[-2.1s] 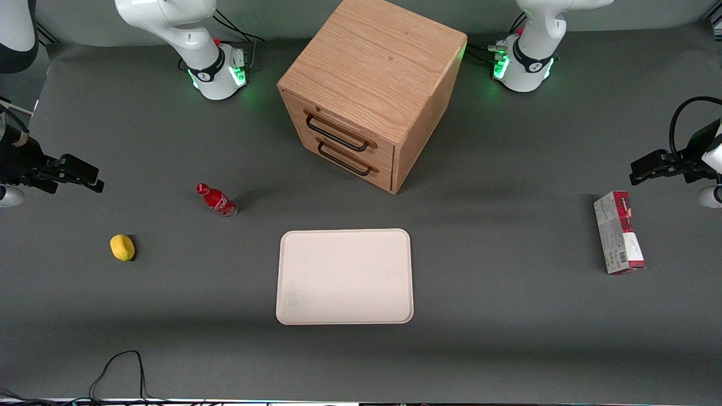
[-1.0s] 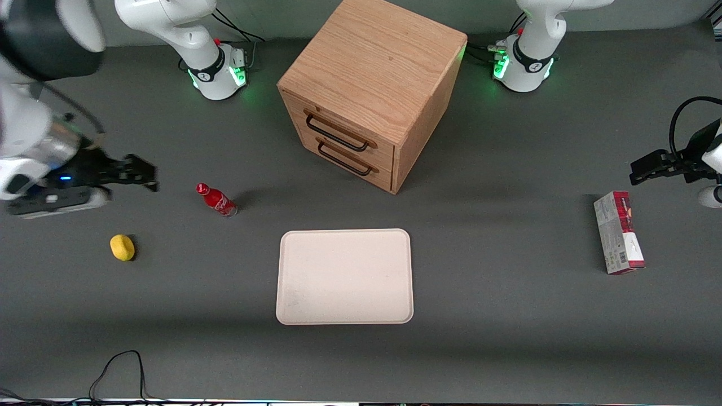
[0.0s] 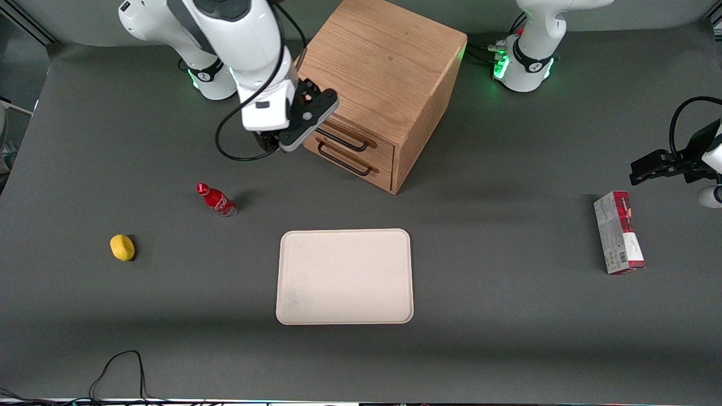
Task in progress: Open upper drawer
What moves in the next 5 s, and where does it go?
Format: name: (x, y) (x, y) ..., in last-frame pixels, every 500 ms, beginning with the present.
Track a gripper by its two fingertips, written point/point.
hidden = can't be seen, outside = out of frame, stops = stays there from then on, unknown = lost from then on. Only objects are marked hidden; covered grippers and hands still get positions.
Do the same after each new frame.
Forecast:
gripper: (286, 148)/(315, 119) (301, 142)/(323, 109) (305, 144)/(326, 111) (313, 154)/(332, 124) (313, 157)/(333, 127) (312, 165)/(331, 136) (313, 166)/(332, 137) (314, 166)/(332, 137) (317, 165)/(336, 134) (316, 171)/(334, 141) (313, 180)/(332, 151)

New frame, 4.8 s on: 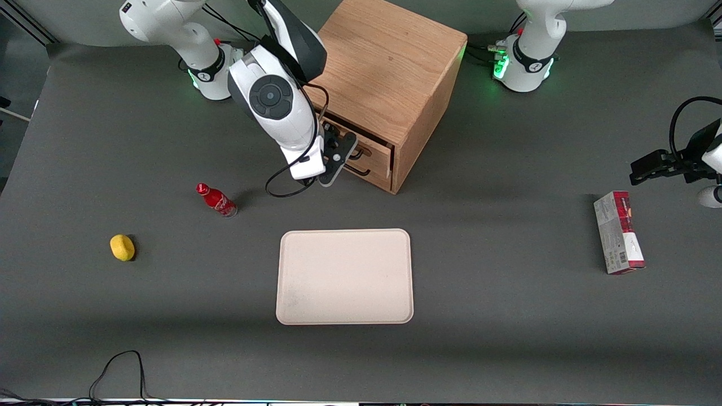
wooden upper drawer with black handle: (360, 101) (354, 109) (344, 125) (333, 141) (324, 154) (316, 167) stops
gripper: (314, 177)/(333, 148) (309, 184)/(329, 156) (295, 205)/(315, 175) (283, 224)/(305, 194) (275, 234)/(297, 205) (258, 250)/(281, 221) (259, 249)/(282, 220) (248, 248)/(273, 216) (191, 233)/(230, 210) (112, 218)/(157, 208) (53, 212)/(98, 207)

